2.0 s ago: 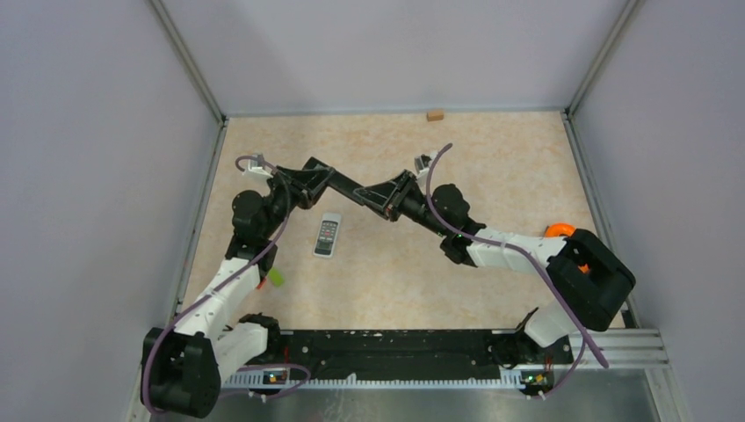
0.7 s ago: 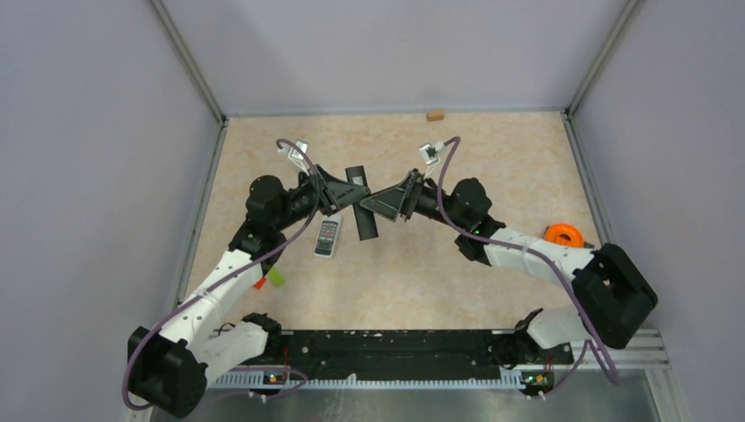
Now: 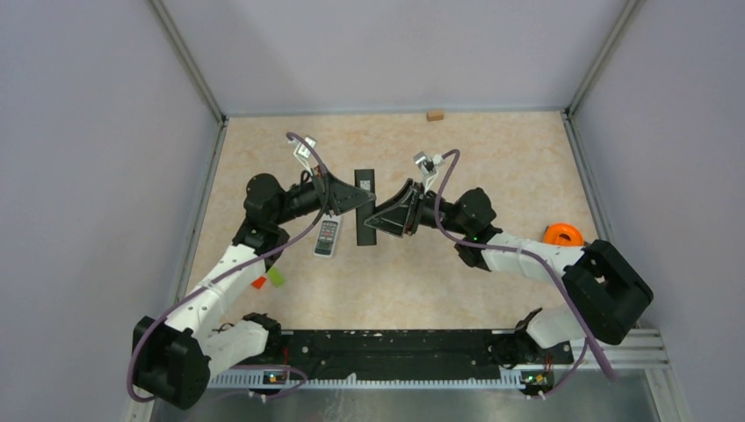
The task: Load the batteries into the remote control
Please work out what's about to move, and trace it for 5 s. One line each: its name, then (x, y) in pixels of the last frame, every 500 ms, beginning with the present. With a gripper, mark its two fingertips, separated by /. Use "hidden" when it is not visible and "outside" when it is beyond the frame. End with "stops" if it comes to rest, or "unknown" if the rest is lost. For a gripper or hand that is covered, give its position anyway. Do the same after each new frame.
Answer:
black remote control: (365, 207) (365, 205) (435, 179) (461, 190) (463, 188) (462, 187) (462, 187) (462, 187) (462, 187) (462, 187) hidden
white remote control: (327, 235) (327, 235) (327, 235) (327, 235) (327, 235) (327, 235) (327, 235) (335, 236) (371, 229) (382, 232) (392, 227)
robot's left gripper: (374, 194)/(375, 195) (370, 192)/(376, 194) (327, 195)/(352, 187) (307, 219)/(337, 207) (300, 228)/(330, 215) (298, 234)/(328, 222) (313, 239)/(341, 233) (325, 239)/(343, 237) (368, 226)/(382, 227) (379, 226)/(392, 230) (373, 218)/(398, 232)
robot's right gripper: (364, 219)/(364, 214) (363, 215)/(363, 214) (432, 184)/(434, 184) (464, 192)/(466, 192) (455, 192)/(466, 190) (433, 193)/(459, 191) (427, 201)/(451, 202) (424, 204)/(446, 205) (404, 208)/(418, 214) (388, 215)/(397, 221) (395, 213)/(398, 215)

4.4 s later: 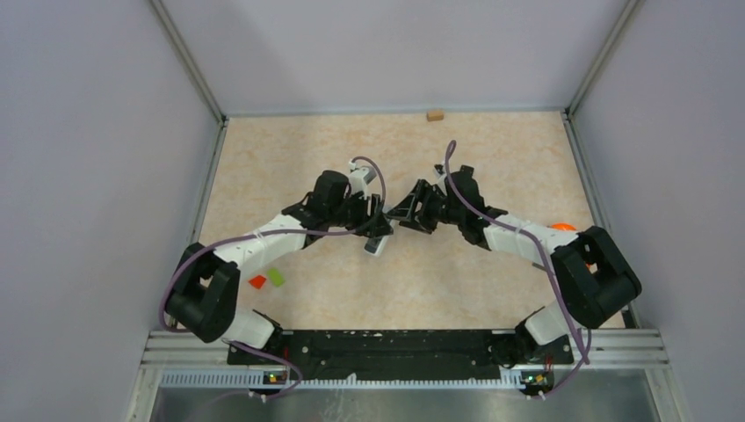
white remote control: (381, 233) (391, 228) (401, 222) (411, 218) (414, 216) (410, 214) (403, 222) (405, 238) (401, 234) (399, 205) (397, 189)
white battery cover: hidden hidden hidden hidden hidden hidden hidden (420, 234) (418, 231) (419, 210) (419, 197)
robot's left gripper: (378, 227)/(392, 231) (373, 221)/(398, 233) (382, 216)/(403, 238) (386, 224)/(392, 232) (385, 226)/(388, 229) (386, 225)/(390, 229) (399, 230)/(403, 234) (405, 251)/(406, 255) (403, 246)/(406, 263) (389, 197)/(401, 208) (401, 193)/(403, 197)
robot's right gripper: (388, 214)/(399, 222) (394, 213)/(396, 215) (404, 211)/(406, 214) (406, 212)/(408, 215) (405, 212)/(407, 216) (416, 199)/(426, 217) (423, 210)/(437, 201) (420, 235)/(422, 219) (414, 242)/(413, 239) (412, 203)/(412, 200) (411, 189)/(411, 188)

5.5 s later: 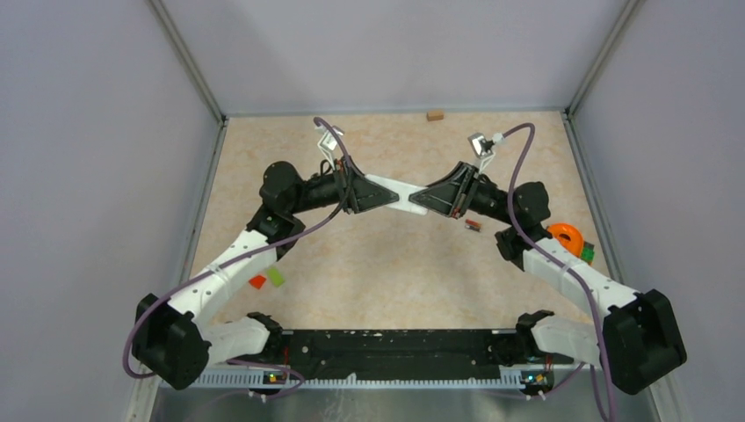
white remote control: (395, 194) (389, 192) (380, 191) (369, 186) (362, 190) (359, 195) (365, 203) (370, 206) (372, 206) (375, 202) (375, 190)
white battery cover: (418, 200) (411, 198) (409, 201) (406, 221) (395, 259) (388, 276) stops
robot's left gripper: (398, 194)/(399, 195) (390, 191)/(391, 192) (381, 195)/(382, 195) (372, 184)/(373, 183) (361, 194)/(364, 192) (358, 196)/(362, 195) (367, 204)/(370, 204) (370, 206)/(372, 206) (371, 207)/(373, 207) (373, 207)/(375, 208) (378, 188)/(379, 188)
robot's right gripper: (410, 194)/(410, 193) (404, 192)/(405, 191) (401, 200)/(401, 199) (405, 187)/(406, 187) (414, 207)/(417, 208) (463, 213)/(477, 215) (474, 220)/(484, 219) (468, 220)/(477, 218) (466, 218)/(473, 217) (480, 214)/(481, 214) (460, 172)/(461, 172)

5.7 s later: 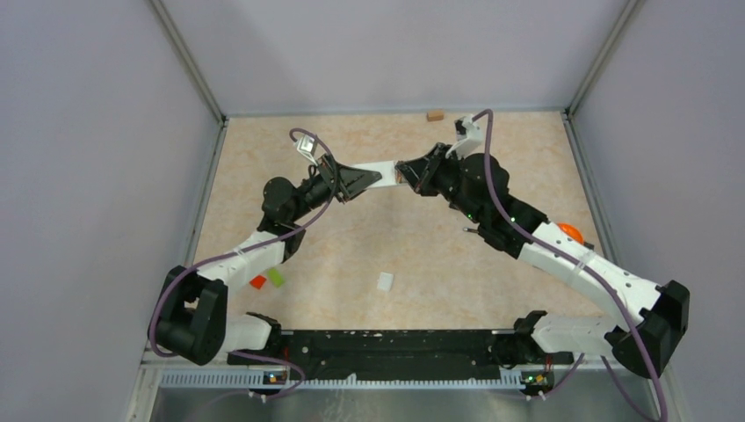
robot's right gripper: (400, 164)/(401, 164) (400, 163)/(401, 163) (394, 160)/(400, 160) (399, 158)/(402, 158) (401, 153)/(403, 153) (396, 153)/(401, 154) (396, 154)/(406, 156) (399, 160)/(402, 160) (400, 158)/(404, 159) (406, 154)/(427, 163) (397, 162)/(407, 179)

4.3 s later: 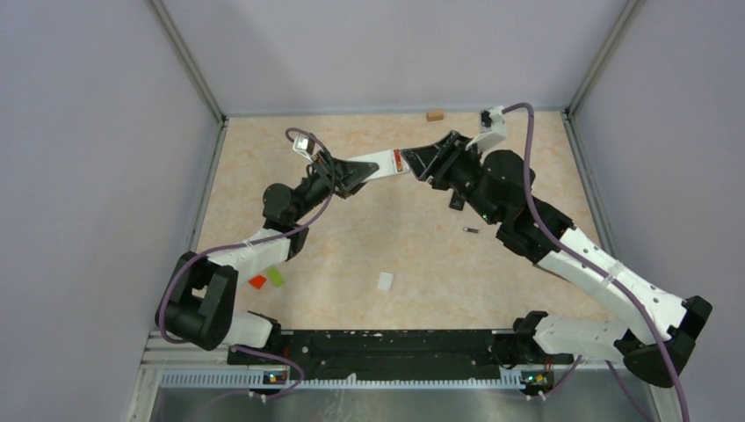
red battery: (398, 161) (398, 160) hidden (400, 168) (402, 171) (403, 171) (406, 164) (406, 163) (405, 165) (403, 168) (392, 176)
robot's left gripper: (378, 165)/(377, 163) (378, 166)/(377, 165) (379, 168)/(378, 167) (379, 170)/(378, 169) (381, 172)/(380, 172) (381, 171)/(380, 171) (383, 166)/(382, 164) (384, 166)/(383, 164) (383, 166)/(382, 163) (381, 168)/(381, 166) (372, 179)/(374, 178)
robot's right gripper: (404, 150)/(417, 154) (398, 169)/(413, 185) (393, 156)/(399, 175) (399, 146)/(400, 167) (398, 151)/(398, 163) (398, 154)/(398, 163) (400, 152)/(401, 164) (409, 156)/(411, 167) (405, 159)/(406, 161) (405, 157)/(413, 169) (456, 178)/(476, 186)

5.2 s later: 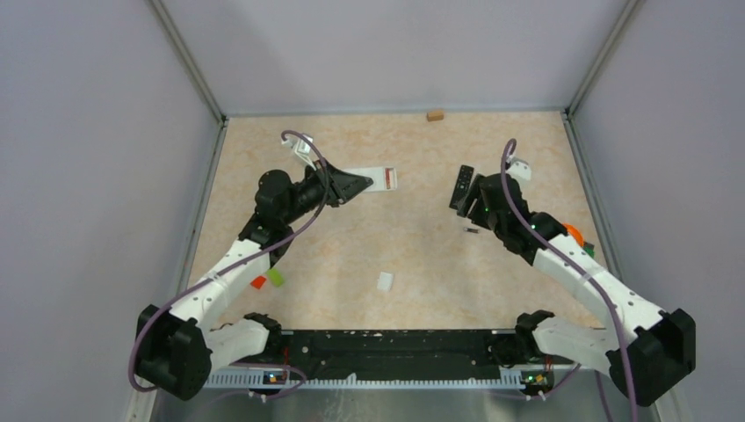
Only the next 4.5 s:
white remote control: (367, 180) (375, 182) (377, 183) (377, 183) (377, 183) (377, 183) (384, 192) (390, 200) stops
red battery: (388, 178) (396, 182) (398, 183) (398, 183) (398, 183) (398, 183) (402, 194) (406, 205) stops
dark battery: (471, 230) (471, 230) hidden (471, 230) hidden (471, 229) (445, 215) (420, 202) (416, 204) (412, 206)
robot's left gripper: (368, 180)/(371, 179) (374, 181)/(377, 181) (377, 182)/(378, 182) (377, 182)/(378, 182) (377, 182)/(378, 182) (376, 182)/(378, 182) (383, 184)/(385, 183) (388, 202)/(390, 200) stops
robot's right gripper: (463, 203)/(482, 211) (466, 224)/(477, 234) (469, 232)/(473, 238) (468, 222)/(473, 230) (469, 224)/(473, 230) (473, 228)/(474, 229) (466, 219)/(467, 219) (420, 201)/(421, 202) (411, 213)/(413, 213) (410, 211)/(412, 212)

